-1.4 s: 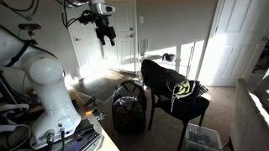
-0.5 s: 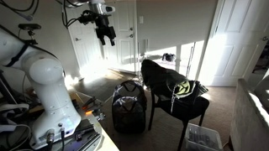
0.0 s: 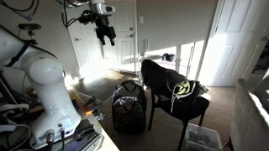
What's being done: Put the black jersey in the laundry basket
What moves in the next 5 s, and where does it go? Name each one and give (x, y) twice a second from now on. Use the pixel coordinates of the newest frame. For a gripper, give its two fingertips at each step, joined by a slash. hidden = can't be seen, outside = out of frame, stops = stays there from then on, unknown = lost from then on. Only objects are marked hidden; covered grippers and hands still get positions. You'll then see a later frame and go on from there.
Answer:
gripper: (113, 46)/(105, 45) (113, 46)/(105, 45) (122, 48)/(117, 46) (129, 49)/(126, 46) (136, 52)/(134, 48) (140, 53)/(139, 50) (144, 59)/(143, 56) (144, 67)/(144, 64) (148, 68)/(151, 63) (151, 70)/(155, 66) (151, 73)/(157, 69)

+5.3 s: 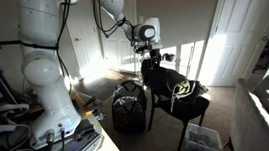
black jersey: (169, 81) (169, 81) (169, 81) (169, 81) (169, 81) (169, 81) (169, 81) (165, 79) (161, 74) (157, 72) (155, 68)
gripper: (153, 72)/(159, 68) (156, 73)/(162, 69) (156, 73)/(164, 68) (157, 72)/(166, 67) (158, 72)/(163, 69) (160, 72)/(161, 71) (160, 72)/(160, 71) (160, 67)/(160, 66) (146, 53)/(146, 53) (138, 48)/(138, 48) (138, 39)/(138, 39)

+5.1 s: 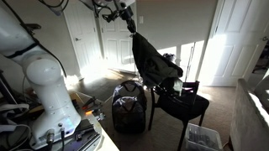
black jersey: (154, 67) (149, 62) (144, 59) (139, 64) (137, 68) (135, 71) (132, 68) (122, 66) (112, 66) (111, 66) (116, 65)
gripper: (137, 37)/(137, 37) (133, 30)/(133, 30) (121, 27)/(121, 27) (113, 34)/(113, 34) (116, 41)/(115, 41) (117, 42)/(117, 42) (113, 38)/(113, 38) (99, 31)/(99, 31) (100, 29)/(100, 29) (104, 27)/(104, 27) (111, 26)/(111, 26)

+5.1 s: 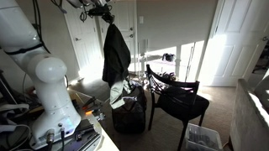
black jersey: (117, 64) (120, 67) (120, 63) (116, 51) (121, 48) (128, 46) (128, 44) (117, 43) (118, 45) (121, 46) (121, 48)
gripper: (113, 27)/(113, 26) (118, 31)/(117, 31) (114, 23)/(114, 23) (108, 0)/(107, 0) outside outside outside outside outside outside (120, 2)/(119, 2)

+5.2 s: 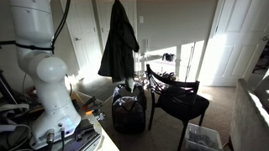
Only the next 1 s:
black jersey: (120, 49) (122, 48) (126, 84)

